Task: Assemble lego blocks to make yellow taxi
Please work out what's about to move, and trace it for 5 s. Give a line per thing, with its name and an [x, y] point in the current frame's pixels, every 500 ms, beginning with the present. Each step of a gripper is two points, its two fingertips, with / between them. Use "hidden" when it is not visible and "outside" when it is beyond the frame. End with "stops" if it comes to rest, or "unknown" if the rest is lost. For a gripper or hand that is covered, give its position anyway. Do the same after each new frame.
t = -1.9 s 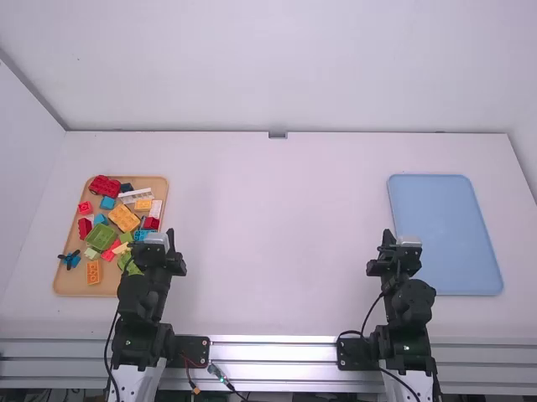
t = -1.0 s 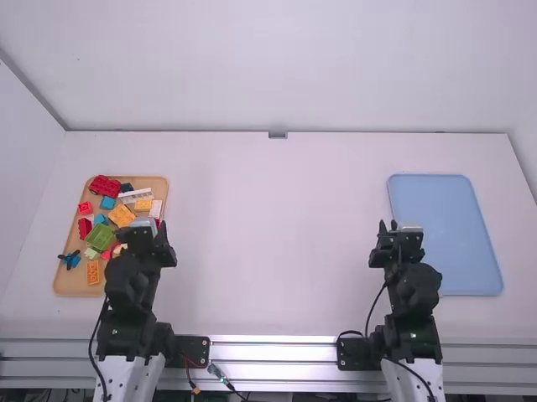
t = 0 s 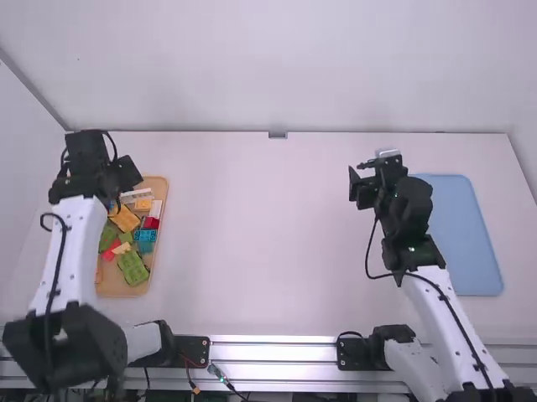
yellow lego car base: [124, 219] [124, 219] [124, 219] [124, 219] [124, 219] [124, 219] [125, 219] [118, 203] [183, 222] [248, 241] [274, 249]
robot's left gripper: [100, 186]/[129, 171] [84, 216]/[114, 195] [98, 221]/[124, 200] [111, 223]/[133, 205] [115, 228]/[136, 210] [118, 230]/[138, 213] [122, 228]/[135, 217] [114, 212]/[129, 201] [197, 184]/[214, 190] [263, 228]/[264, 246] [270, 243]/[271, 261]
robot's right gripper: [349, 167]/[381, 160] [333, 151]/[370, 139] stops

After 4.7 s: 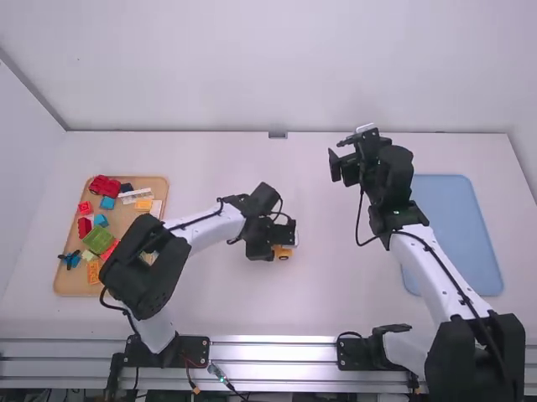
robot's left gripper: [270, 240]/[270, 257] [268, 237]/[270, 266] [265, 231]/[267, 263] [202, 182]/[230, 202] [134, 189]/[168, 181] [134, 191]/[166, 181] [135, 202]/[163, 186] [137, 202]/[159, 179] [131, 212]/[146, 192] [133, 213]/[148, 194] [138, 219]/[150, 200]
robot's right gripper: [330, 150]/[367, 136] [330, 151]/[367, 138] [330, 151]/[367, 138] [330, 151]/[367, 138] [329, 151]/[366, 138] [320, 152]/[356, 136] stops

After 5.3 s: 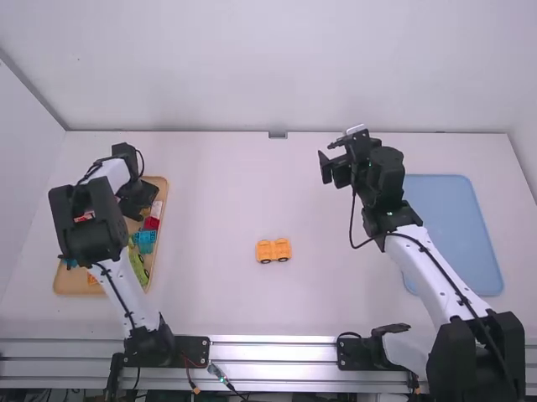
yellow lego brick: [143, 209] hidden hidden hidden hidden hidden hidden [175, 148] [224, 170] [255, 182] [258, 184]
robot's left gripper: [139, 219]/[151, 201] [142, 217]/[151, 202] [144, 214]/[150, 203] [144, 216]/[152, 203] [144, 218]/[155, 201] [148, 214]/[153, 204] [144, 203]/[150, 195] [147, 163]/[155, 157] [230, 173]/[235, 178] [260, 187]/[262, 195] [261, 188]/[262, 196]
robot's right gripper: [320, 152]/[356, 137] [320, 152]/[356, 138] [320, 152]/[356, 138] [320, 152]/[356, 138] [320, 152]/[356, 138] [320, 152]/[356, 138] [312, 155]/[346, 138] [300, 158]/[331, 140] [276, 171]/[286, 146] [263, 196]/[256, 173] [259, 196]/[253, 179]

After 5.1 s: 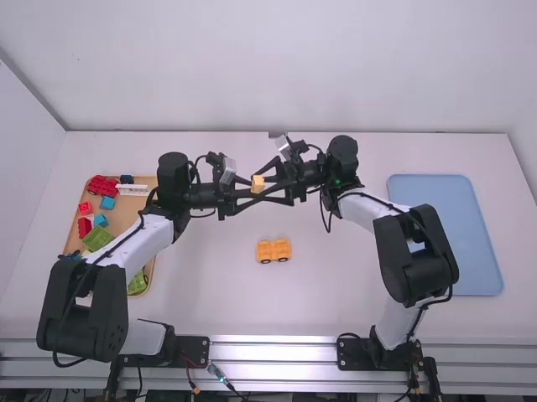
yellow lego brick: [258, 184] [258, 184] [268, 175] [304, 182] hidden hidden hidden [312, 247] stops
robot's left gripper: [261, 188]/[263, 196] [261, 189]/[263, 197] [250, 178]/[264, 200] [221, 173]/[247, 187] [208, 169]/[236, 181] [208, 173]/[236, 184] [208, 175]/[236, 186] [212, 178]/[238, 190] [241, 201]/[250, 234] [248, 198]/[255, 231] [254, 202]/[258, 236]
robot's right gripper: [258, 196]/[253, 179] [254, 188]/[253, 183] [265, 173]/[265, 168] [304, 186]/[310, 184] [311, 235]/[313, 227] [311, 250]/[311, 242] [307, 260]/[309, 230] [306, 243]/[311, 210] [312, 245]/[319, 214] [303, 260]/[311, 228] [310, 259]/[318, 234]

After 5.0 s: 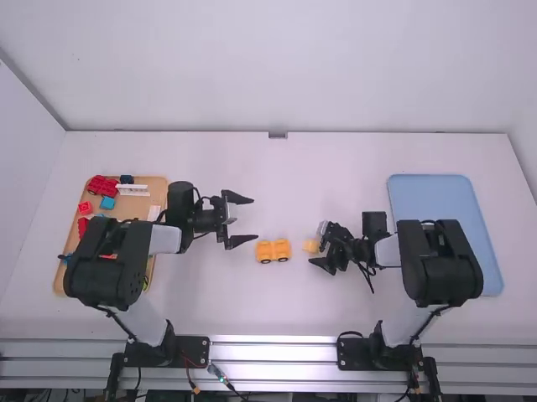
yellow lego brick: [311, 246] [312, 244] [310, 243] [307, 242] [296, 245] [284, 247] stops
robot's left gripper: [254, 202]/[258, 236] [255, 200]/[259, 233] [256, 208]/[259, 241] [270, 227]/[271, 258] [271, 231]/[274, 260] [273, 241]/[273, 258] stops
robot's right gripper: [310, 259]/[318, 234] [312, 250]/[317, 236] [307, 251]/[309, 242] [306, 250]/[308, 242] [296, 249]/[296, 239] [284, 249]/[284, 239] [285, 252]/[286, 243] [284, 255]/[284, 237] [288, 243]/[288, 243] [281, 246]/[281, 246] [278, 245]/[278, 245]

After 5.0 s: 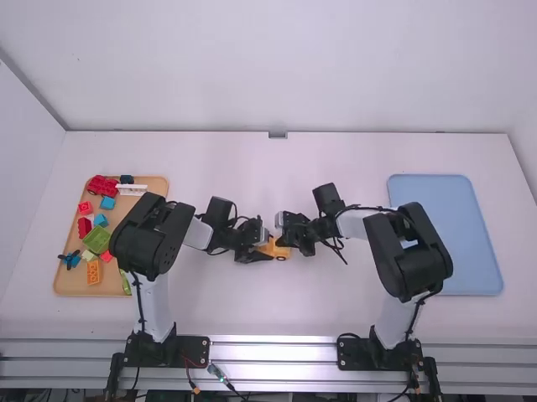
robot's left gripper: [273, 240]/[272, 257] [273, 239]/[273, 256] [269, 230]/[271, 260] [202, 206]/[221, 226] [109, 226]/[133, 200] [99, 242]/[118, 212] [114, 252]/[128, 220] [114, 255]/[123, 233] [118, 257]/[124, 243] [121, 256]/[125, 245] [123, 260]/[127, 247]
robot's right gripper: [278, 245]/[278, 245] [283, 230]/[284, 216] [294, 215]/[305, 183] [286, 213]/[298, 181] stops

